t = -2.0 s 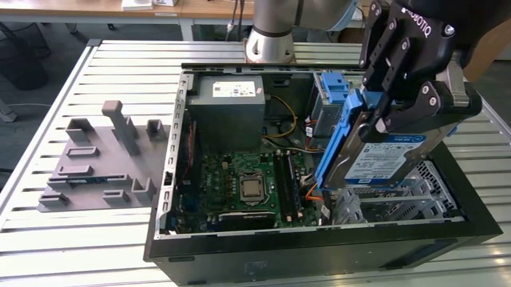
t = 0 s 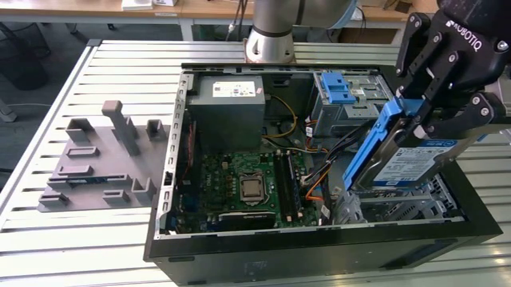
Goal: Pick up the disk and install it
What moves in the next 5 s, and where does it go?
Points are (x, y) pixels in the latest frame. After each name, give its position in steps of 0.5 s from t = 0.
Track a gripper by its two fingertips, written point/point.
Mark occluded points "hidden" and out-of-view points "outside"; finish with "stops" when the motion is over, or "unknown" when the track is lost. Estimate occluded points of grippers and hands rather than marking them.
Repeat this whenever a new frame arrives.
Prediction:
hard disk in blue caddy: (412, 150) (414, 150) (417, 151) (419, 151) (422, 152) (423, 153) (423, 155) (422, 156) (421, 157) (420, 159) (418, 161)
gripper: (396, 123)/(405, 142) (400, 123)/(409, 143) (403, 124)/(412, 144) (406, 125)/(416, 145) (409, 126)/(418, 146) (409, 127)/(419, 146) (410, 128)/(420, 147) (409, 130)/(420, 149) (408, 132)/(418, 151) (407, 133)/(417, 152) (405, 135)/(415, 154)

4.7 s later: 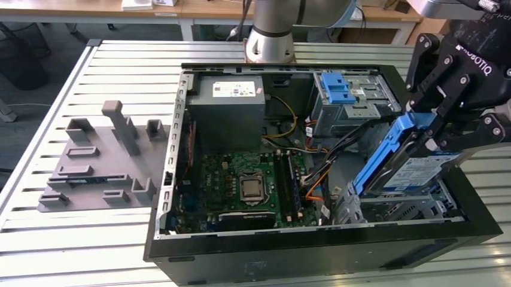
hard disk in blue caddy: (419, 159) (418, 162) (417, 164) (415, 166) (414, 168) (413, 170) (398, 183) (376, 203) stops
gripper: (406, 134)/(416, 153) (405, 136)/(415, 155) (402, 139)/(412, 158) (400, 142)/(409, 161) (397, 146)/(407, 164) (397, 146)/(406, 165) (397, 146)/(406, 165) (394, 147)/(405, 170) (391, 151)/(401, 174) (390, 162)/(395, 172) (390, 170)/(390, 170)

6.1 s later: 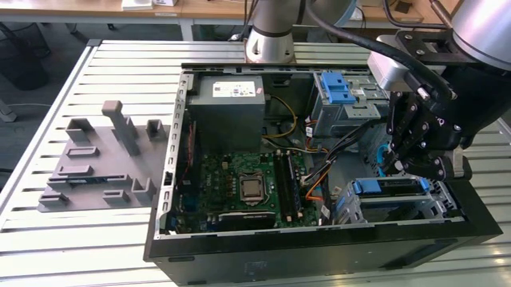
gripper: (390, 170)/(390, 170) (391, 170)/(391, 170) (400, 170)/(401, 170) (415, 169)/(415, 169) (421, 168)/(421, 169) (421, 167)/(421, 167) (421, 166)/(421, 166) (421, 166)/(421, 166) (421, 166)/(421, 166) (420, 163)/(420, 163) (417, 156)/(417, 157)

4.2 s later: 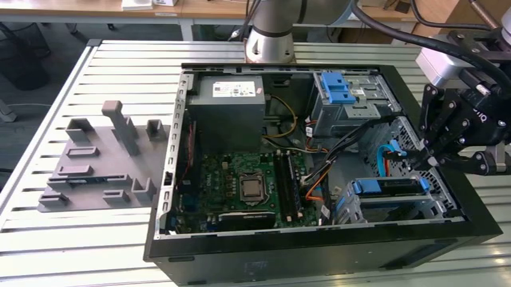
gripper: (421, 166)/(421, 166) (418, 159)/(418, 159) (417, 156)/(417, 156) (418, 154)/(418, 154) (415, 149)/(415, 150) (414, 149)/(415, 149) (410, 145)/(413, 150) (410, 149)/(412, 153) (409, 147)/(414, 156) stops

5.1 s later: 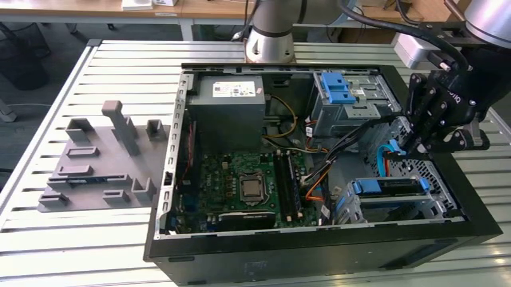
gripper: (408, 149)/(413, 157) (408, 150)/(412, 159) (408, 149)/(413, 157) (408, 147)/(412, 155) (407, 149)/(411, 157) (406, 150)/(410, 157) (405, 150)/(409, 158) (406, 152)/(408, 156) (406, 152)/(407, 155) (407, 154)/(409, 158) (409, 161)/(411, 164)

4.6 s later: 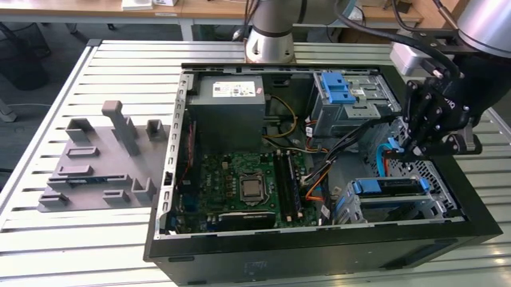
black power connector with red wires: (397, 156) (398, 159) (398, 161) (398, 162) (399, 164) (400, 168) stops
gripper: (407, 155)/(409, 159) (409, 162)/(411, 166) (410, 165)/(412, 169) (409, 166)/(411, 170) (408, 169)/(410, 172) (407, 172)/(409, 176) (406, 173)/(408, 177) stops

